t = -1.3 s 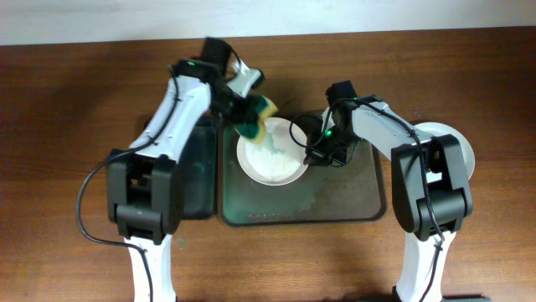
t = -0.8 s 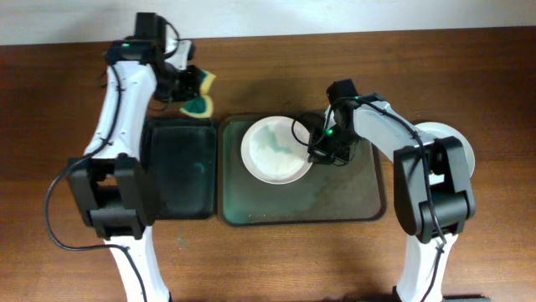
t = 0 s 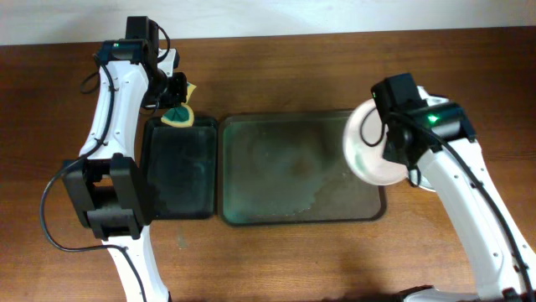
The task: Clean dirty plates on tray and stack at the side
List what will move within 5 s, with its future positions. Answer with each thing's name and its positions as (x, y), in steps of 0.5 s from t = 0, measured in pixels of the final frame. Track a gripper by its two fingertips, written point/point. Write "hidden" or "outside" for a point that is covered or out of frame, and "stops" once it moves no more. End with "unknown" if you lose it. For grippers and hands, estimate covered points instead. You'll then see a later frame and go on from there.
white plate: (379, 141) (477, 121) (414, 126) (340, 133) (332, 136) (380, 142) (450, 156) (442, 164) stops
green and yellow sponge: (179, 107) (177, 108) (175, 118) (173, 129) (175, 144) (178, 155) stops
robot's left gripper: (179, 104)/(179, 104) (177, 104)/(177, 104) (175, 105)/(175, 105) (171, 120)/(171, 120) (179, 149)/(179, 149) (162, 151)/(198, 144) (141, 94)/(183, 86) (126, 83)/(172, 74) stops
robot's right gripper: (421, 150)/(421, 150) (505, 138)/(505, 138) (518, 139)/(518, 139) (382, 131)/(382, 131) (340, 159)/(341, 159) (425, 155)/(425, 155) (478, 179)/(480, 181) (464, 158)/(477, 169) (425, 149)/(473, 165) (430, 137)/(488, 137) (375, 179)/(419, 172)

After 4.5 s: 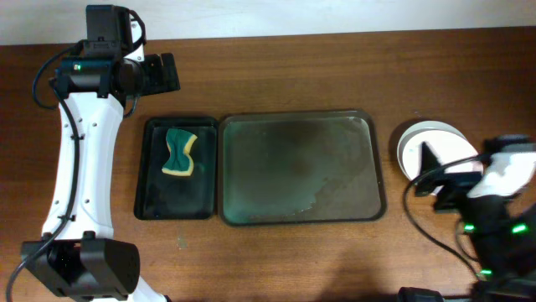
robot's left gripper: (126, 83)/(171, 75) (125, 83)/(171, 74) (125, 83)/(171, 74) (113, 84)/(160, 75) (94, 120)/(153, 124) (129, 188)/(177, 193) stops
robot's right gripper: (423, 140)/(480, 138) (374, 180)/(419, 172) (370, 185)/(413, 177) stops

